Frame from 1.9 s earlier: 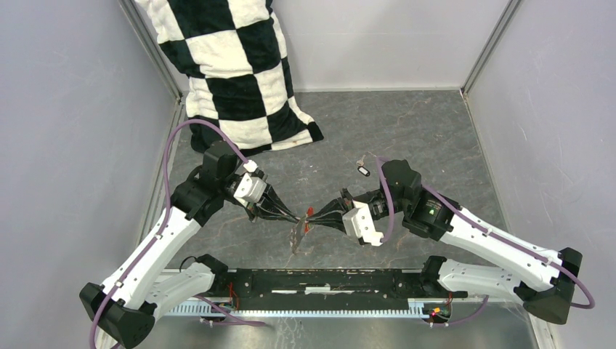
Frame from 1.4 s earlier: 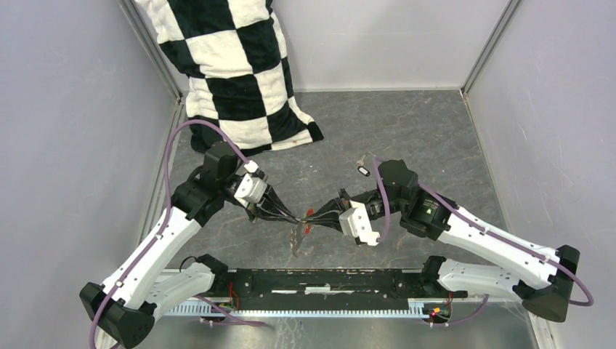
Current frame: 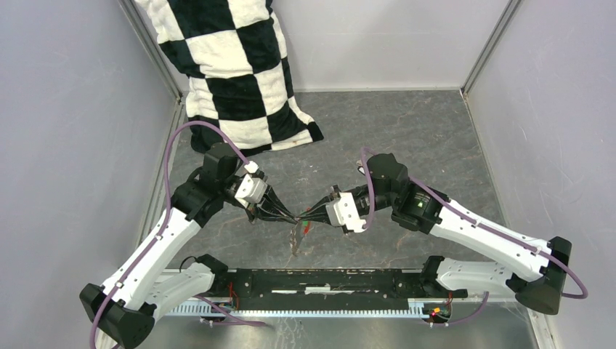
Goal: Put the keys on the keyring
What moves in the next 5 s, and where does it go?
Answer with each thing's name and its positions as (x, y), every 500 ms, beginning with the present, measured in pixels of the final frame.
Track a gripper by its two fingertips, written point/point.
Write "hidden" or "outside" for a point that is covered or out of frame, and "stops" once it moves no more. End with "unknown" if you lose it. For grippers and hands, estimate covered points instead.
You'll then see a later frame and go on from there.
metal keyring holder with red handle: (298, 234) (303, 235) (303, 229) (303, 235) (303, 237) (301, 225) (305, 215) (305, 206) (304, 203) (308, 212) (304, 215)
key with green tag: (303, 224) (304, 220) (303, 221) (305, 229) (305, 229) (307, 217) (306, 207) (305, 199) (303, 198) (305, 203) (304, 212)
robot's left gripper: (298, 222)/(298, 222) (298, 222)/(298, 222) (299, 222)/(299, 222) (299, 220)/(299, 220) (299, 219)/(298, 221) (295, 199)/(294, 215) (289, 195)/(289, 205) (294, 200)/(295, 208) (295, 198)/(296, 206) (293, 199)/(295, 214) (288, 201)/(288, 217)
robot's right gripper: (298, 217)/(298, 217) (292, 212)/(292, 211) (296, 216)/(296, 216) (298, 221)/(298, 221) (298, 219)/(298, 219) (300, 214)/(300, 214) (301, 205)/(301, 205) (296, 188)/(296, 188) (295, 189)/(295, 189) (295, 192)/(295, 192) (296, 202)/(296, 202)

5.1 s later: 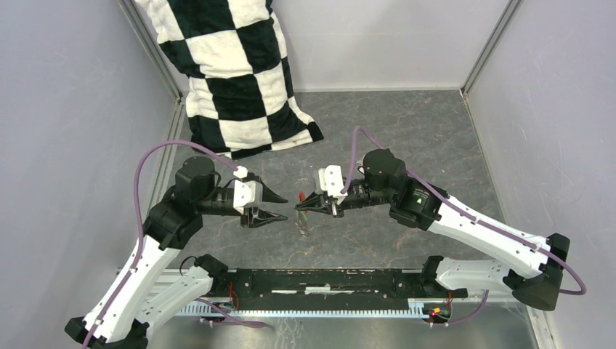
metal keyring holder with red handle: (302, 215) (302, 232) (305, 229) (300, 230) (298, 234) (297, 241) stops
key with green tag: (303, 214) (302, 222) (305, 223) (302, 224) stops
robot's left gripper: (288, 202)/(288, 217) (291, 216)/(289, 227) (296, 214)/(294, 225) (293, 223)/(290, 235) (292, 221)/(290, 230) (297, 217)/(294, 226) (296, 222)/(293, 230) stops
robot's right gripper: (296, 207)/(296, 207) (296, 213)/(296, 213) (295, 216)/(295, 216) stops

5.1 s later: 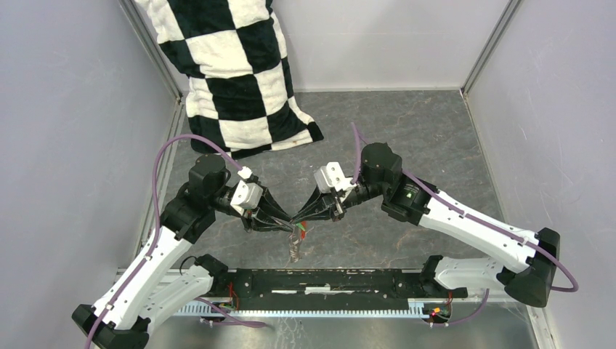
metal keyring holder with red handle: (297, 240) (297, 240) (297, 240) (296, 240) (296, 240) (296, 241) (296, 240) (295, 240) (296, 236) (297, 227) (296, 217)
key with green tag: (300, 227) (300, 226) (300, 226) (299, 225) (300, 224) (301, 222) (299, 222) (297, 224) (297, 220) (297, 211) (297, 201)
robot's left gripper: (296, 223)/(294, 229) (295, 226)/(293, 230) (294, 228)/(294, 228) (294, 228)/(294, 228) (295, 227)/(295, 227) (294, 228)/(294, 228) (294, 226)/(294, 226) (292, 227)/(292, 227) (291, 228)/(291, 228) (293, 217)/(293, 217) (293, 205)/(293, 205)
robot's right gripper: (292, 219)/(292, 219) (292, 219)/(292, 219) (292, 219)/(292, 219) (292, 218)/(292, 218) (291, 218)/(291, 218) (289, 217)/(288, 216) (290, 217)/(288, 210) (291, 214)/(289, 204) (293, 213)/(289, 196) (300, 207)/(296, 185) (297, 208)/(293, 192)

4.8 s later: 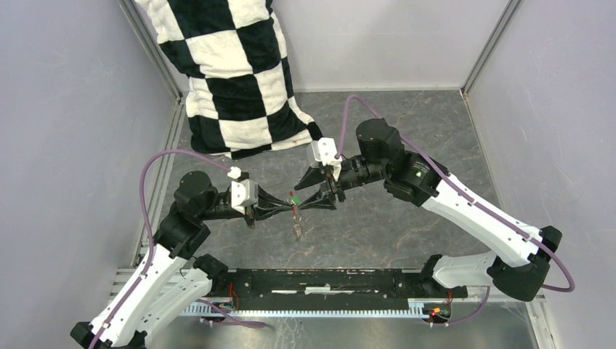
robot's left gripper: (293, 206)/(293, 206) (293, 203)/(293, 203) (294, 204)/(294, 204) (294, 206)/(294, 206) (293, 207)/(293, 207) (293, 206)/(293, 206) (284, 200)/(285, 216) (296, 197)/(293, 216) (293, 218)/(292, 220) (287, 214)/(287, 214) (284, 212)/(284, 214)
robot's right gripper: (298, 206)/(295, 189) (296, 208)/(293, 195) (293, 206)/(291, 197) (290, 202)/(290, 202) (291, 203)/(291, 202) (292, 202)/(292, 202) (296, 209)/(296, 209) (295, 216)/(295, 216) (295, 218)/(295, 218) (291, 209)/(291, 209) (290, 201)/(290, 201)

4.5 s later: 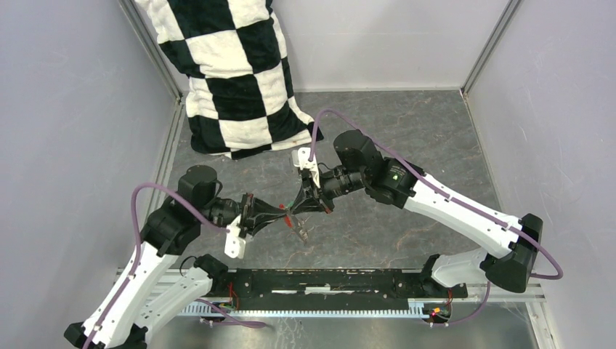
metal keyring holder with red handle: (295, 224) (294, 226) (294, 229) (296, 234) (298, 240) (298, 233) (297, 230) (296, 218) (295, 225) (296, 215) (297, 218)
robot's left gripper: (287, 214)/(287, 214) (284, 212)/(284, 214) (279, 187)/(282, 221) (290, 201)/(288, 223) (289, 218)/(287, 223) (284, 219)/(284, 219) (283, 211)/(283, 211) (284, 214)/(281, 225) (285, 186)/(286, 216) (297, 201)/(295, 211) (295, 205)/(295, 208)

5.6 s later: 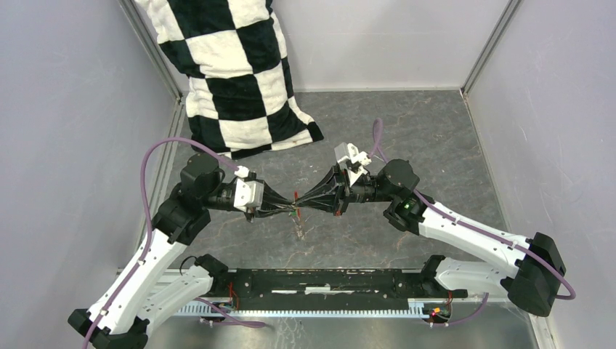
key with green tag: (293, 209) (293, 209) (293, 209) (293, 212) (293, 215) (292, 217) (290, 218) (290, 215) (291, 210) (290, 204) (290, 197)
robot's left gripper: (296, 205)/(295, 209) (296, 205)/(295, 215) (297, 201)/(295, 216) (296, 206)/(296, 206) (298, 208)/(298, 208) (295, 209)/(295, 209) (293, 213)/(293, 213) (292, 213)/(292, 213) (289, 188)/(288, 218) (287, 178)/(290, 205) (294, 169)/(297, 201)

